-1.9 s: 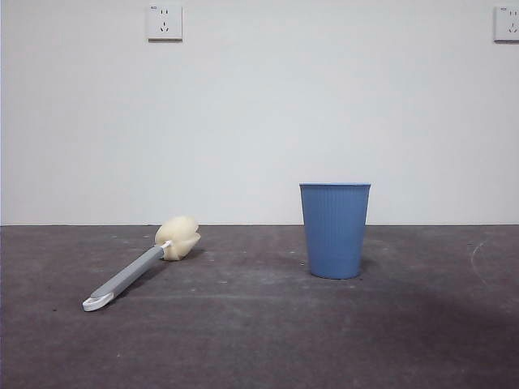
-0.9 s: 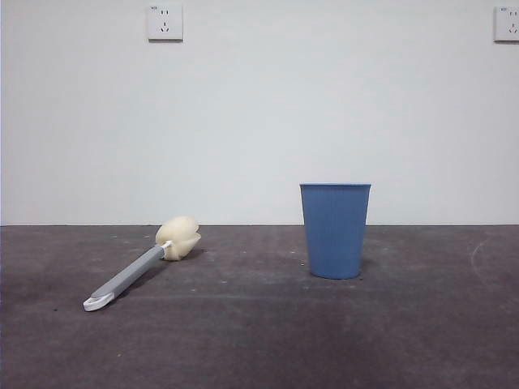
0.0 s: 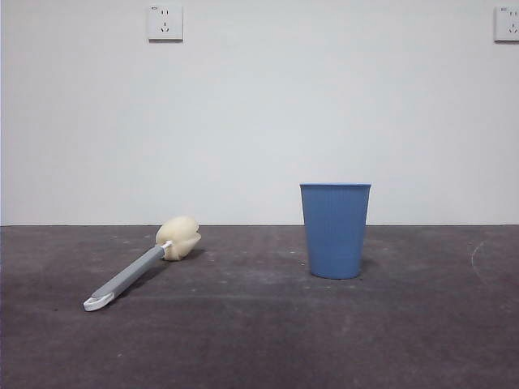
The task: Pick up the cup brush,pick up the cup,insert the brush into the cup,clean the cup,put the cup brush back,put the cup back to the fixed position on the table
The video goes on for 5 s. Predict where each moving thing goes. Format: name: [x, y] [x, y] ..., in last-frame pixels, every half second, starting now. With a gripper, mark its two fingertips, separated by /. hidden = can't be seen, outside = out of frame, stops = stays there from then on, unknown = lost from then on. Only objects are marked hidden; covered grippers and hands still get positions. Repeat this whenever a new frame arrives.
sponge cup brush with gray handle: [145, 262] [145, 262] [145, 262] [145, 262] [145, 262] [153, 252] [146, 180] [106, 52] [81, 26] [78, 31] [73, 38]
left gripper: outside outside outside [80, 252]/[156, 257] [88, 287]/[144, 295] [108, 280]/[127, 285] [98, 205]/[117, 209] [45, 77]/[64, 76] [0, 52]/[14, 49] [0, 55]/[4, 53] [0, 57]/[0, 53]
right gripper: outside outside outside outside outside outside outside [403, 54]/[459, 108] [348, 187]/[407, 210] [310, 254]/[368, 263] [304, 242]/[349, 250]

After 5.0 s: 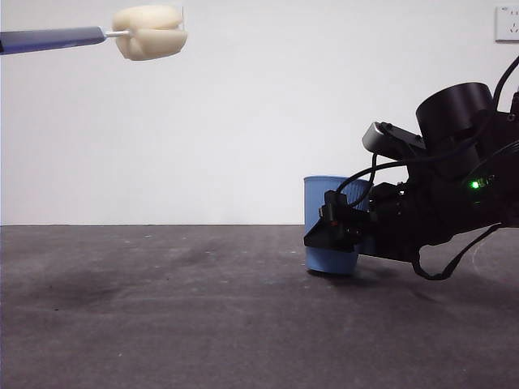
sponge cup brush with gray handle: [73, 38] [76, 42] [96, 107] [150, 146] [166, 191] [209, 200] [168, 179] [190, 189] [168, 181] [124, 144] [125, 167]
blue ribbed cup: [335, 224] [340, 206] [447, 196] [422, 164] [373, 173] [342, 198] [349, 198] [345, 194] [341, 172] [365, 106] [410, 22]
left gripper: [0, 57]/[0, 53] outside outside [24, 169]/[36, 170] [41, 211]/[52, 215] [107, 218]/[116, 221] [32, 185]/[42, 187] [68, 202]/[77, 205] [47, 204]/[55, 206] [24, 171]/[36, 174] [65, 200]/[83, 203]
right gripper: [304, 241]/[349, 249] [314, 232]/[364, 234] [454, 245]/[483, 232] [452, 215]/[443, 194] [409, 219]/[381, 194] [388, 237]/[358, 207] [391, 238]/[360, 207] [386, 235]/[355, 204] [374, 218]/[359, 191] [369, 157]/[405, 127] [376, 39]/[453, 37]

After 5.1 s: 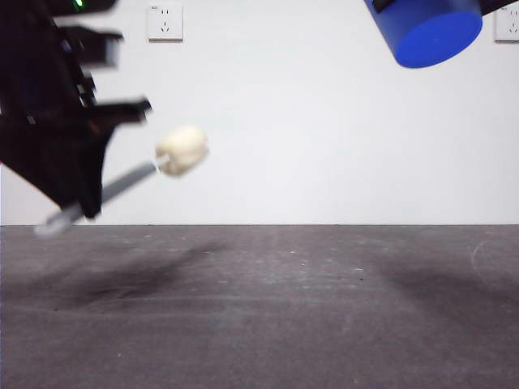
sponge cup brush with gray handle: [128, 179] [139, 262] [135, 266] stops
blue ribbed cup: [420, 6] [430, 2] [423, 3] [334, 40] [302, 155] [326, 215] [330, 232] [338, 233] stops
left gripper: [74, 213]/[92, 217] [93, 292]/[115, 297] [90, 284]/[134, 288] [75, 135]/[130, 117] outside outside outside outside outside outside outside
right gripper: [378, 11]/[461, 19] [386, 8]/[474, 17] [379, 9]/[467, 20] [301, 62]/[371, 66] [279, 186]/[328, 179] [304, 243]/[349, 239] [305, 256]/[350, 253] [323, 275]/[383, 268] [358, 179]/[431, 196] [417, 8]/[425, 34] [420, 26]/[429, 34]

